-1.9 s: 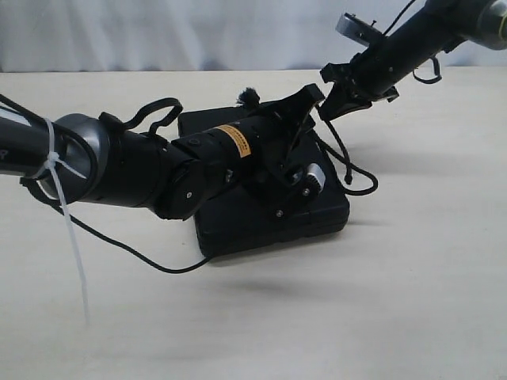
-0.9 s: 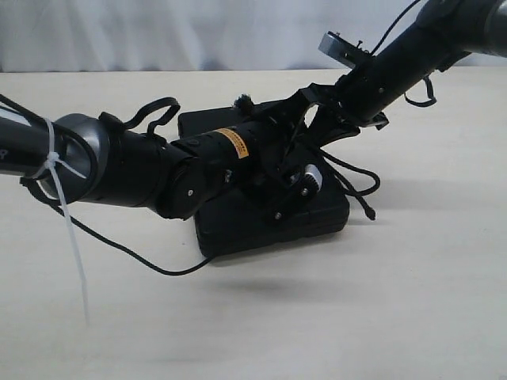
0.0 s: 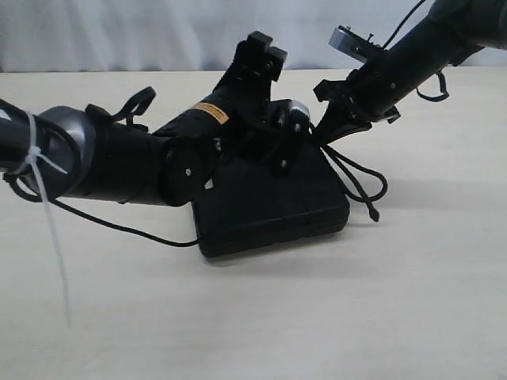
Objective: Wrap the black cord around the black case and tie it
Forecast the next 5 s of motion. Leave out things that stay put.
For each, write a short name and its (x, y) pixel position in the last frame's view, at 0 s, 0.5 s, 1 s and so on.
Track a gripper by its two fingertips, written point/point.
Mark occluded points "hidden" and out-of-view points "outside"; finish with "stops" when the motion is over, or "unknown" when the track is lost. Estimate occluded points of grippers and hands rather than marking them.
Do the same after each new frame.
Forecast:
black cord: (312, 150) (313, 149) (313, 150) (313, 150) (317, 149) (317, 147) (317, 146) (317, 147) (315, 151) (310, 159) (265, 151)
robot's left gripper: (283, 52)/(264, 107) (271, 4)/(315, 69) (292, 88)/(350, 97) (302, 128)/(341, 113) (317, 152)/(351, 135) (323, 155)/(357, 144) (328, 182)/(360, 171) (351, 199)/(385, 193) (363, 191)/(365, 191) (332, 207)/(333, 207) (239, 160)/(240, 160)
robot's right gripper: (315, 140)/(317, 140) (320, 139)/(322, 139) (318, 143)/(321, 143) (306, 141)/(309, 141) (316, 138)/(318, 139) (311, 127)/(313, 128) (309, 125)/(311, 126) (308, 125)/(310, 126) (309, 127)/(311, 128) (321, 116)/(353, 128) (334, 118)/(368, 129)

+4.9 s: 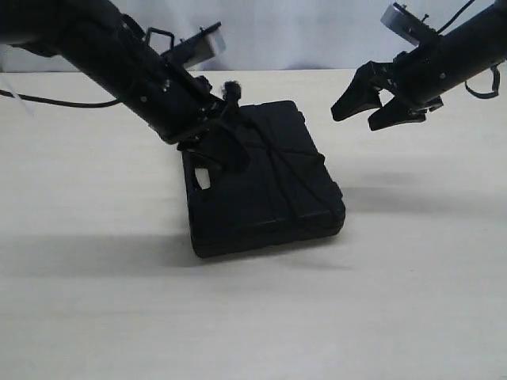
black cord: (269, 152) (247, 147) (237, 134) (228, 128) (235, 153) (236, 161) (232, 158) (228, 154) (220, 147) (217, 149) (217, 152)
black plastic case: (259, 180) (225, 196) (195, 192) (180, 189) stops
robot's left gripper: (251, 170)/(252, 170) (218, 117)/(219, 117) (221, 29)/(222, 29) outside (271, 45)/(272, 46) (272, 114)/(318, 123) (228, 133)/(282, 157) (206, 78)/(265, 106) outside/(227, 13) (62, 64)/(62, 64) outside
robot's right gripper: (333, 114)/(367, 126) (309, 105)/(343, 109) (295, 122)/(329, 114) (309, 143)/(345, 131) (331, 149)/(370, 141) (383, 118)/(430, 121) (378, 107)/(424, 115) (371, 95)/(414, 106) (371, 94)/(413, 105) (406, 121)/(409, 122) (482, 184)/(486, 184)

